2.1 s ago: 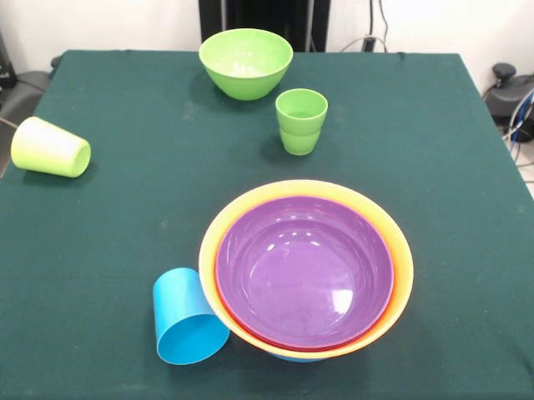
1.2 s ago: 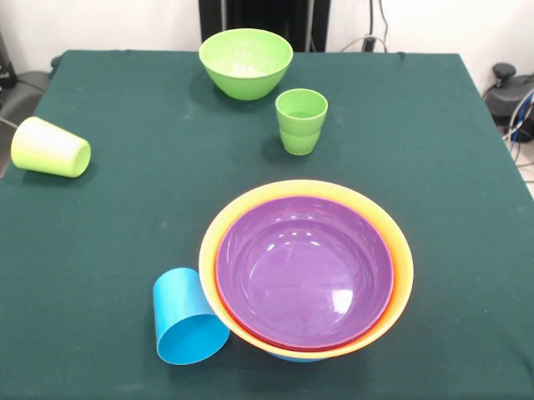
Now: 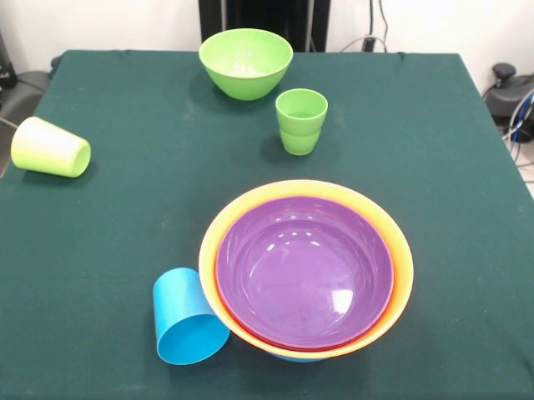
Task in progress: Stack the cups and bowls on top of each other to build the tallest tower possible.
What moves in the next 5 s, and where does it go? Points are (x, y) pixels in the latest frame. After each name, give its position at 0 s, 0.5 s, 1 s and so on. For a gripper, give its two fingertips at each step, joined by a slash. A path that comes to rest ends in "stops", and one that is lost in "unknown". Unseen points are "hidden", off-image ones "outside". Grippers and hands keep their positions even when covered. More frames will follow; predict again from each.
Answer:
gripper: outside outside (158, 8)/(122, 8) (177, 43)/(144, 44) (190, 60)/(159, 62) (211, 64)/(179, 67) (245, 65)/(214, 73) (273, 84)/(244, 93) (295, 115)/(266, 125) (291, 120)/(261, 130) (279, 110)/(248, 119)

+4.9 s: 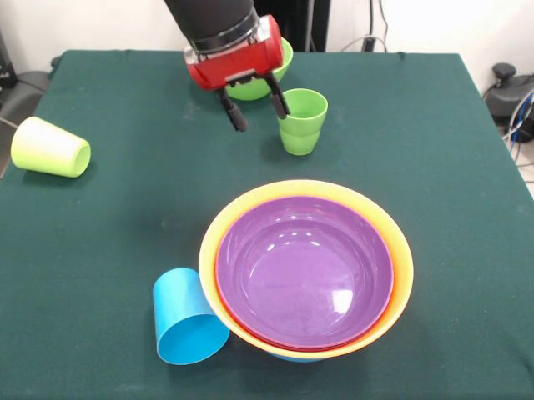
gripper: (282, 115)/(250, 124) (255, 45)/(222, 53) outside outside outside outside outside outside outside/(202, 1) (246, 35)/(219, 44) (259, 42)/(234, 52)

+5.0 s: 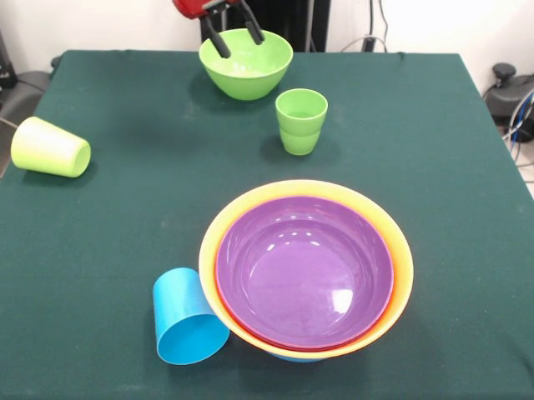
gripper: (258, 42)/(234, 52) (270, 30)/(248, 43) (258, 14)/(238, 29) (243, 18)/(222, 33) (217, 33)/(196, 47) (187, 52)/(165, 65) (202, 62)/(181, 76) (224, 67)/(204, 81) (230, 71)/(209, 85) (212, 55)/(193, 69) (205, 30)/(187, 44)

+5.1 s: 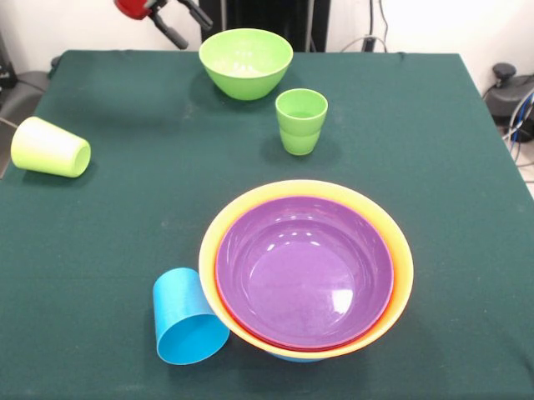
gripper: (206, 29)/(188, 43) (211, 23)/(193, 38) (218, 30)/(199, 45) (226, 52)/(207, 67) (231, 65)/(212, 80) (233, 68)/(214, 83) (232, 68)/(214, 83) (231, 69)/(215, 82) (223, 76)/(223, 76) (223, 76)/(223, 76) (233, 68)/(214, 83)

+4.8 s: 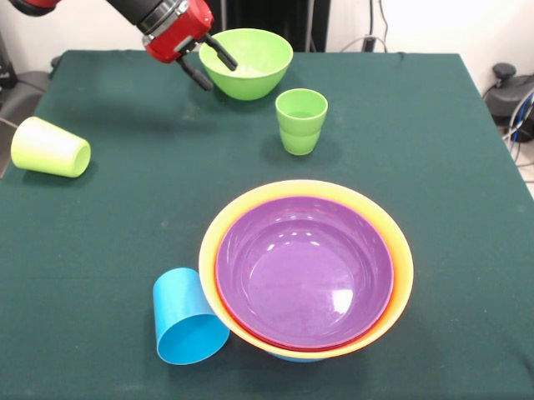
green plastic bowl: (246, 63) (246, 63) (246, 63) (246, 63) (246, 63) (246, 63) (246, 63) (247, 62) (246, 54) (247, 47) (249, 50)
gripper: (230, 70)/(216, 81) (233, 68)/(214, 83) (232, 68)/(214, 83) (231, 68)/(212, 83) (229, 68)/(210, 83) (226, 69)/(208, 82) (227, 65)/(210, 77) (225, 56)/(209, 67) (224, 51)/(212, 60) (219, 53)/(219, 53) (221, 54)/(221, 54)

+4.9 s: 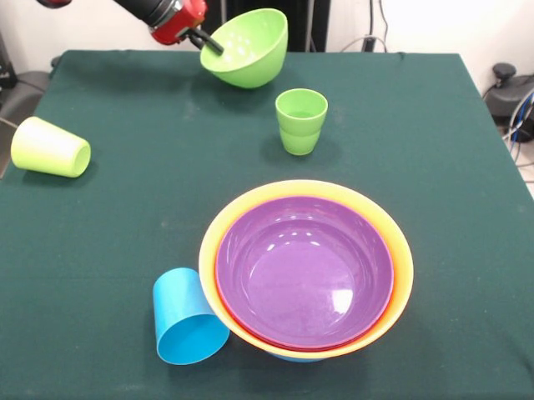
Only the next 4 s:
green plastic bowl: (246, 49) (260, 53) (252, 55) (248, 55) (270, 51) (322, 72) (370, 136) (330, 206) (287, 251)
gripper: (219, 53)/(219, 53) (227, 60)/(227, 60) (214, 63)/(214, 63) (199, 58)/(199, 58) (203, 42)/(203, 42) (250, 60)/(250, 60) (288, 127)/(288, 127) (251, 192)/(251, 192) (205, 241)/(205, 241)

